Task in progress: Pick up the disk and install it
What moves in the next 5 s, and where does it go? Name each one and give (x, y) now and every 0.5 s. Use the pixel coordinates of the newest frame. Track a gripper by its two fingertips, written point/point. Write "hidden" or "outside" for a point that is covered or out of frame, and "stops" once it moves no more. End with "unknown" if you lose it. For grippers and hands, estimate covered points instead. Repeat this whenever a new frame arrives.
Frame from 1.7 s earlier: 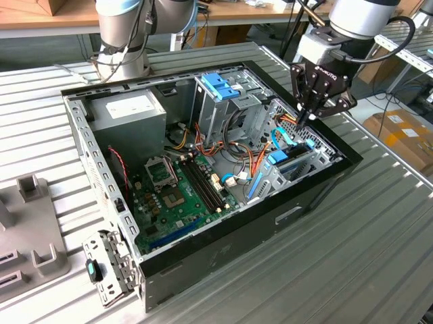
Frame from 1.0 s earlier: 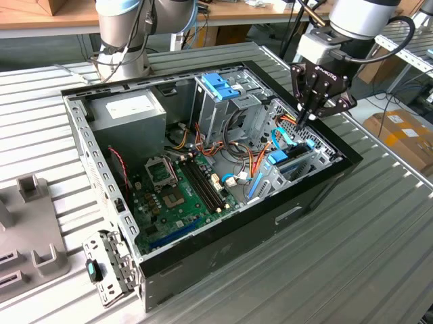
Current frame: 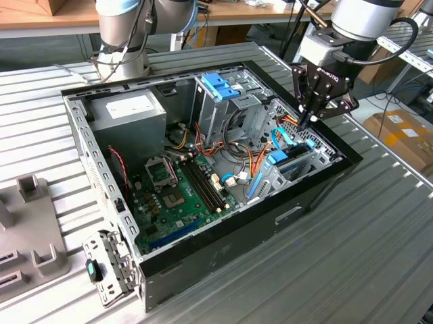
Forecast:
black power connector with coloured wires: (298, 128) (300, 128) (301, 130) (302, 132) (302, 133) (301, 134) (301, 134) stops
gripper: (305, 122)/(307, 124) (305, 123)/(308, 125) (308, 125)/(310, 127) (308, 128)/(311, 130) (308, 128)/(310, 130) (307, 128)/(310, 131) (307, 128)/(309, 131) (307, 130)/(310, 132) stops

